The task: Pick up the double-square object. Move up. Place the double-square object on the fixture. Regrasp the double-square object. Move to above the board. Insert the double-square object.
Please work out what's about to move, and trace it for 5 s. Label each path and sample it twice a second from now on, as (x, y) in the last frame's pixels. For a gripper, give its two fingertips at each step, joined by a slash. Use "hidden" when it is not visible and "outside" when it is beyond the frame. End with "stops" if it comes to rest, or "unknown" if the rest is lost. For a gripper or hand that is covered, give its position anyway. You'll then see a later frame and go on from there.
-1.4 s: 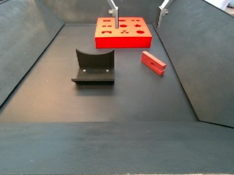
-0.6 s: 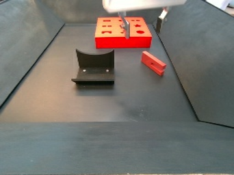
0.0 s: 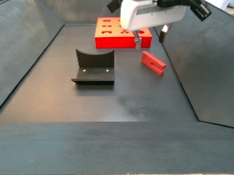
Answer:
red double-square peg: (154, 63) (155, 63) (157, 62) (158, 61) (157, 61) (158, 55) (161, 40) (164, 26) (163, 13) (156, 3) (138, 1)
gripper: (139, 48)/(159, 43) (136, 57)/(155, 51) (144, 66)/(161, 59) (147, 63)/(154, 60) (147, 62)/(155, 59) (147, 58)/(155, 55) (149, 48)/(157, 45) (151, 34)/(160, 32) (155, 17)/(164, 15) (143, 5)/(155, 5) outside/(141, 1)

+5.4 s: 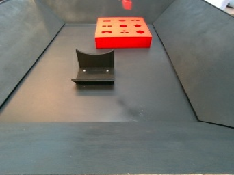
red double-square peg: (127, 1) (114, 11) (105, 14) (96, 18) (93, 30) (94, 49) (94, 61) stops
gripper: outside/(130, 1) (106, 10)/(120, 12) (95, 17)/(109, 18) (87, 16)/(101, 16) (88, 23)/(102, 23) (89, 46)/(101, 45) (88, 57)/(100, 57) (80, 54)/(106, 55) (77, 35)/(105, 35) (75, 17)/(105, 16) (77, 5)/(107, 3)

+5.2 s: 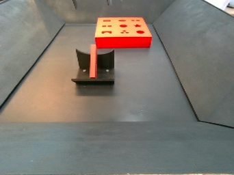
red double-square peg: (94, 61) (94, 61) (94, 61) (94, 61) (94, 61) (94, 61) (94, 61) (94, 61) (94, 61) (95, 55) (95, 38)
gripper: (77, 6)/(107, 3) (77, 8)/(107, 4) (76, 8)/(108, 4) (76, 6)/(109, 4) (76, 4)/(109, 3) (80, 19)/(111, 16) (83, 42)/(111, 39) (84, 58)/(111, 55) (83, 60)/(109, 57) (90, 55)/(102, 54) (89, 37)/(102, 36)

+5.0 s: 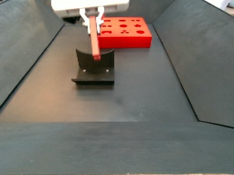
red double-square peg: (95, 38) (95, 17) (95, 5) hidden hidden hidden hidden hidden hidden (115, 0) (113, 1)
gripper: (89, 37)/(102, 36) (88, 13)/(103, 12) outside outside outside outside outside outside outside outside outside

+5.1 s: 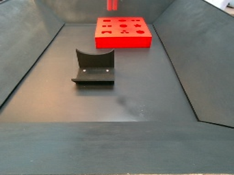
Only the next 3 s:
red double-square peg: (112, 1) (107, 4) (106, 8) (106, 11) (106, 14) (106, 15) (109, 15)
gripper: outside outside (108, 1)/(108, 4) (106, 4)/(106, 7) (106, 8)/(106, 11) (105, 9)/(106, 12) (108, 8)/(108, 11)

